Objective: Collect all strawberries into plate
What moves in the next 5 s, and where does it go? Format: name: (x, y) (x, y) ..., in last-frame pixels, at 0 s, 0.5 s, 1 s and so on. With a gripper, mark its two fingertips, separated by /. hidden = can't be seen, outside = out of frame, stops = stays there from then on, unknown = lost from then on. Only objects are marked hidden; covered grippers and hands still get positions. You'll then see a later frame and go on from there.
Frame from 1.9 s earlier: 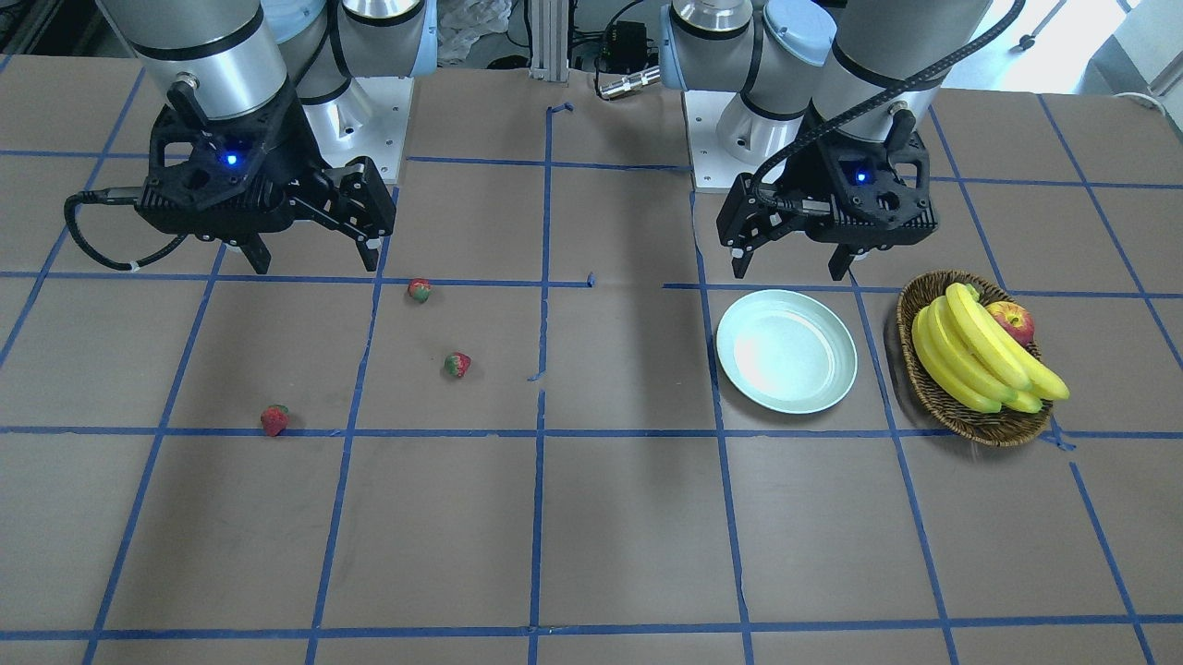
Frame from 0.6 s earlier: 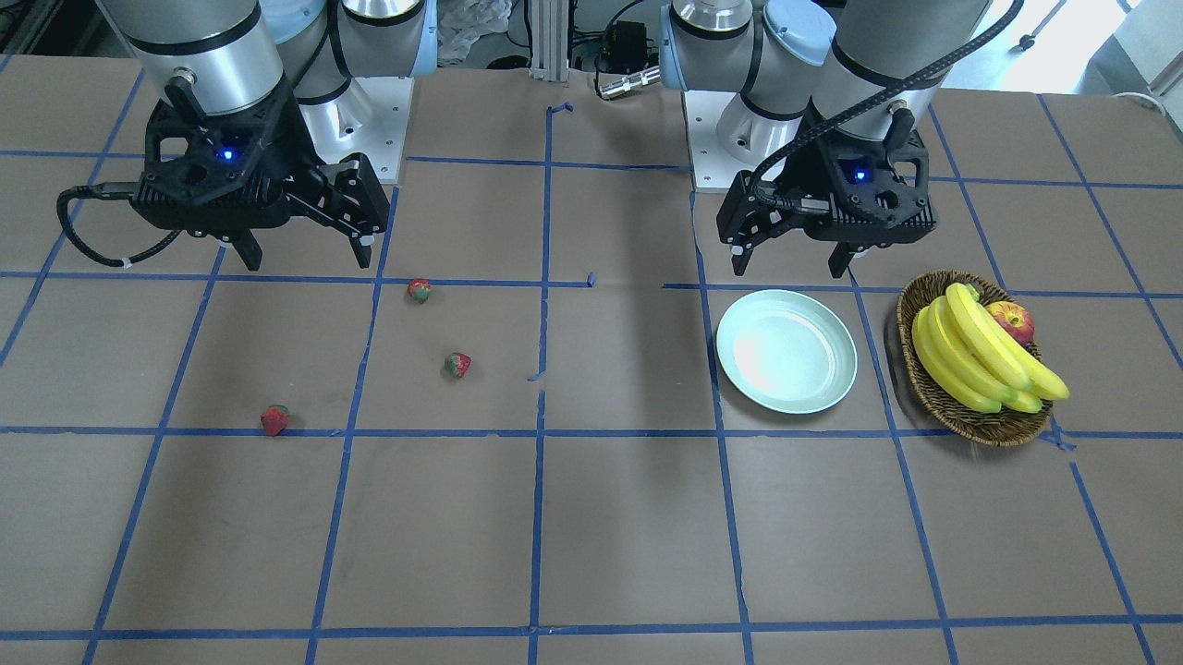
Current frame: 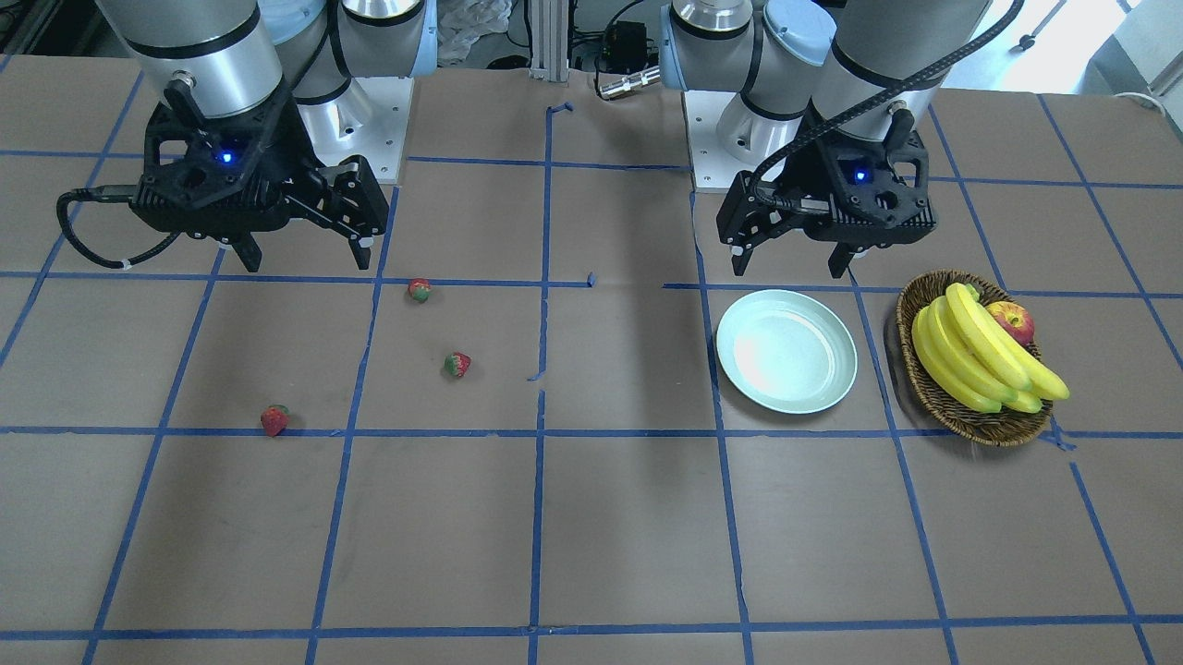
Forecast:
robot's right gripper: (361, 263)/(262, 265) (324, 309)/(230, 310) (297, 377)/(216, 387) (312, 414)/(240, 426) (307, 421)/(244, 428) (289, 420)/(262, 422) (319, 436)/(293, 438) (513, 397)/(490, 396) (601, 344)/(579, 344) (600, 351)/(552, 350) (498, 373)/(432, 375)

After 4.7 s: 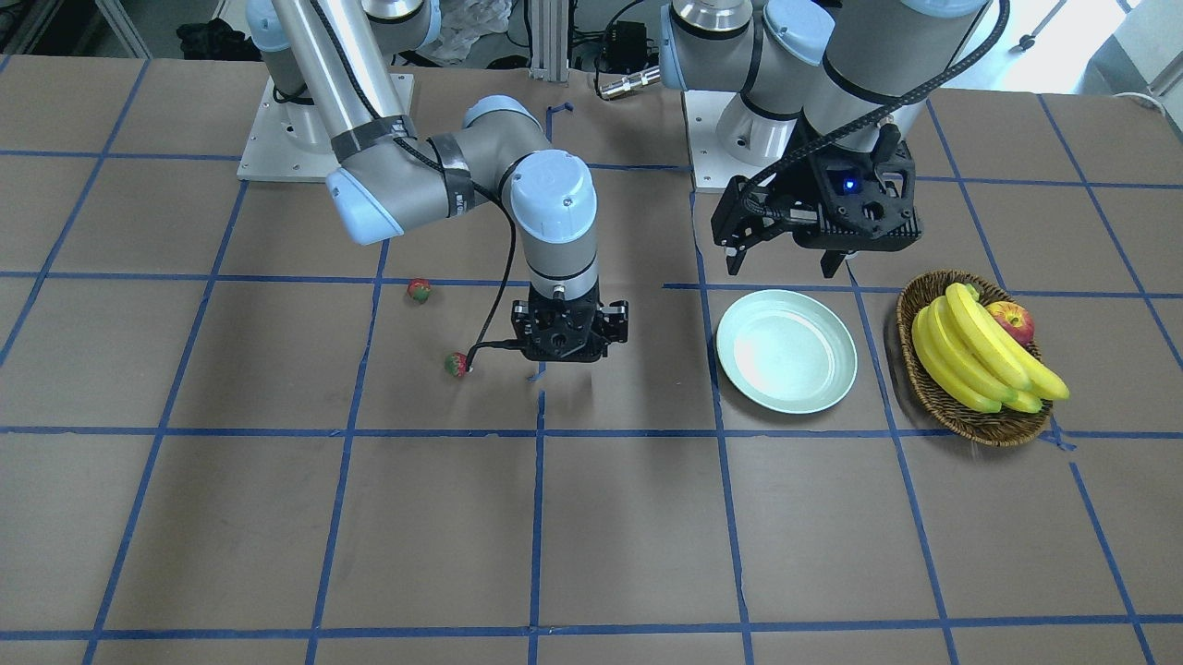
red strawberry: (457, 366) (457, 366) (459, 366) (509, 373) (556, 378) (584, 381) stops
red strawberry: (418, 290) hidden hidden hidden (418, 290) (418, 290) hidden hidden (423, 284) (438, 299) (459, 319)
robot's right gripper: (563, 365)/(499, 363) (481, 368)/(417, 372) (477, 363)/(430, 366) (488, 372)/(466, 373) (587, 378)/(566, 377) (595, 372)/(552, 370) (498, 316)/(434, 321) (458, 273)/(398, 280) (451, 274)/(396, 280) (450, 281)/(397, 288) (436, 293)/(416, 296)

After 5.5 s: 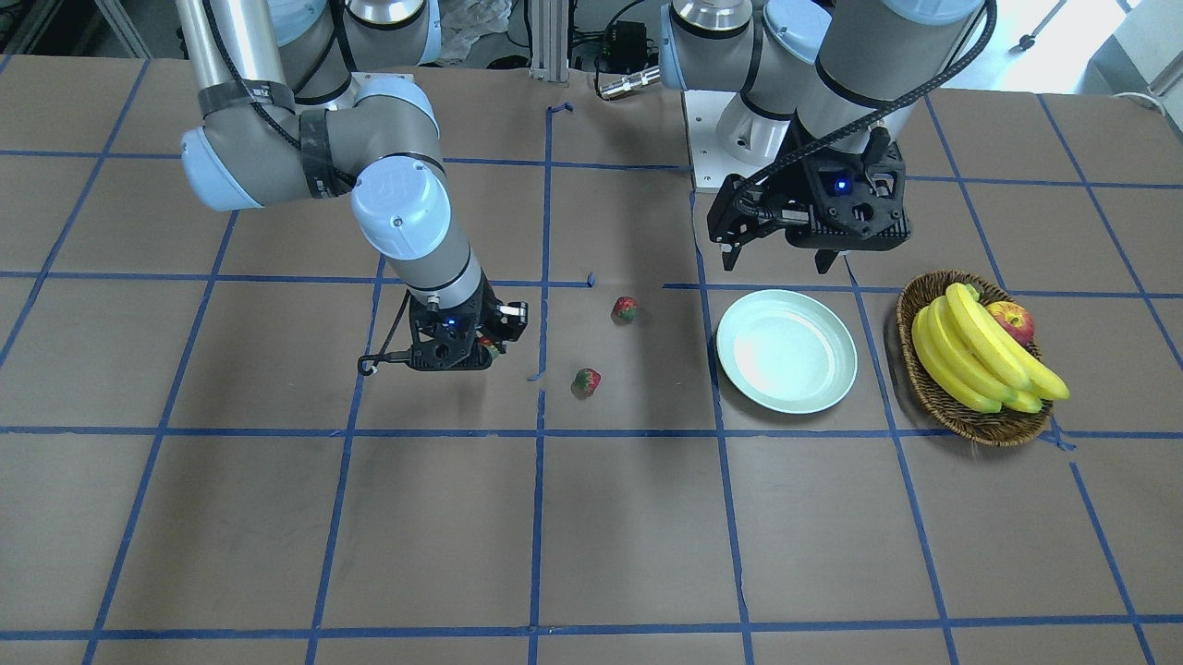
red strawberry: (482, 342) hidden (634, 379) (639, 390) (645, 405) (649, 416) (649, 416) (649, 416) (649, 416) hidden hidden
robot's left gripper: (815, 266)/(731, 264) (815, 266)/(731, 264) (815, 266)/(731, 264) (816, 265)/(731, 262) (817, 264)/(732, 262) (816, 265)/(731, 263) (795, 279)/(714, 279) (719, 345)/(654, 348) (696, 400)/(637, 404) (675, 411)/(633, 415) (666, 414)/(643, 415)
robot's right gripper: (502, 345)/(481, 346) (612, 355)/(591, 354) (639, 359)/(608, 357) (611, 341)/(546, 338) (437, 277)/(359, 280) (356, 214)/(266, 220) (339, 202)/(243, 207) stops

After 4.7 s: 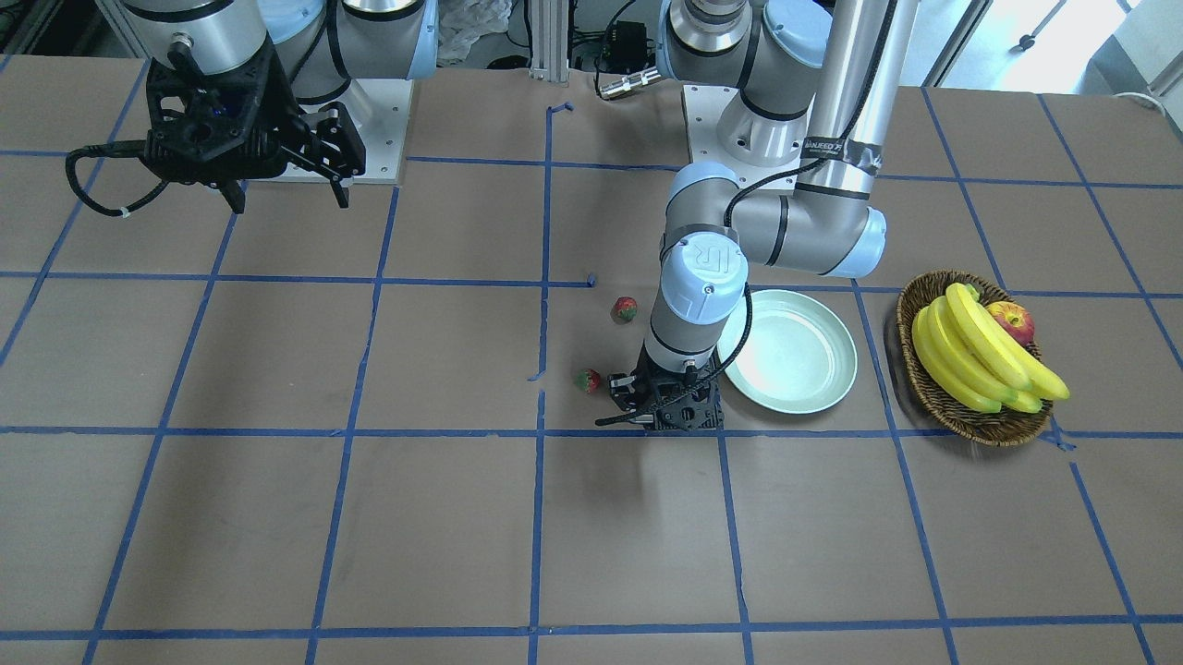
robot's left gripper: (668, 413)/(633, 415) (686, 401)/(662, 401) (754, 344)/(730, 343) (775, 335)/(744, 335) (714, 326)/(668, 328) (645, 310)/(603, 313) (642, 310)/(605, 312) (633, 310)/(613, 311) (698, 332)/(676, 332) (752, 333)/(728, 332) (747, 336)/(686, 338)

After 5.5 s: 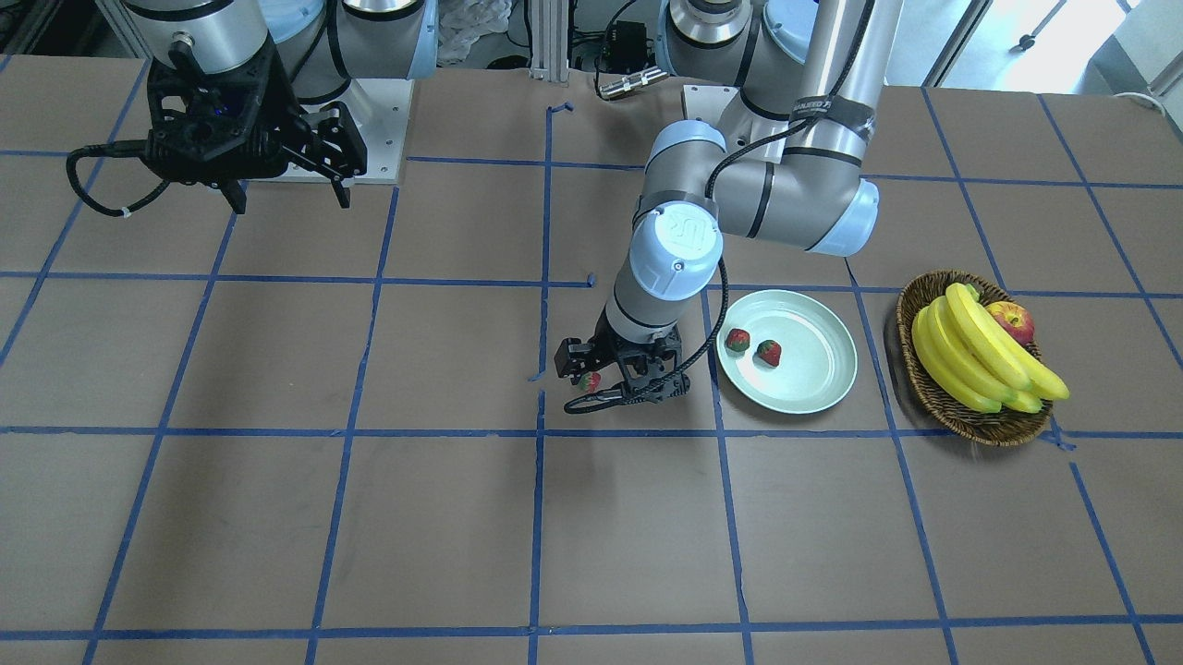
red strawberry: (586, 381) (586, 381) (599, 381) hidden hidden hidden (776, 316) stops
robot's left gripper: (638, 365)/(578, 376) (614, 372)/(562, 382) (605, 381)/(581, 384) (705, 364)/(680, 365) (806, 338)/(782, 336) (829, 335)/(779, 335) (808, 306)/(730, 305) (814, 238)/(723, 233) (819, 212)/(727, 207) (811, 216)/(722, 212) (810, 218)/(721, 214)
robot's right gripper: (343, 202)/(248, 207) (343, 202)/(247, 207) (343, 202)/(247, 208) (343, 203)/(247, 208) (343, 203)/(247, 208) (343, 203)/(247, 208) (345, 203)/(250, 208) (345, 207)/(252, 205) (358, 191)/(261, 198) (338, 186)/(235, 203) (302, 202)/(196, 209)

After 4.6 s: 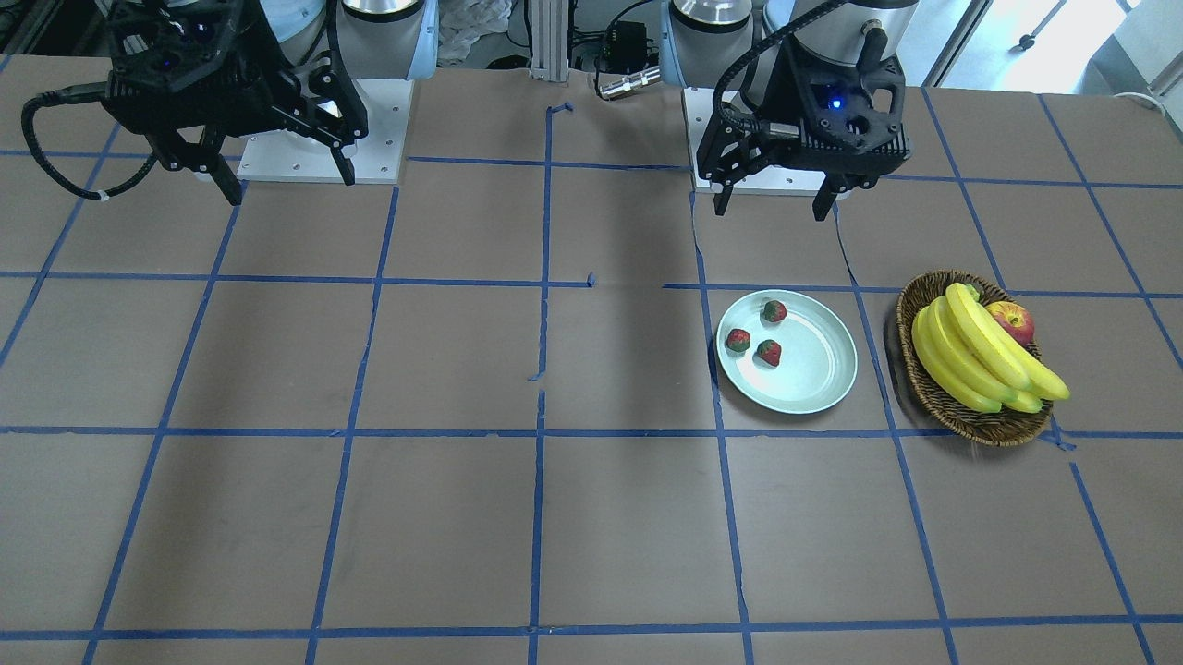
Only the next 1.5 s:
robot's right gripper: (330, 190)/(226, 205) (301, 201)/(195, 209) (324, 202)/(220, 209) (340, 207)/(241, 211)

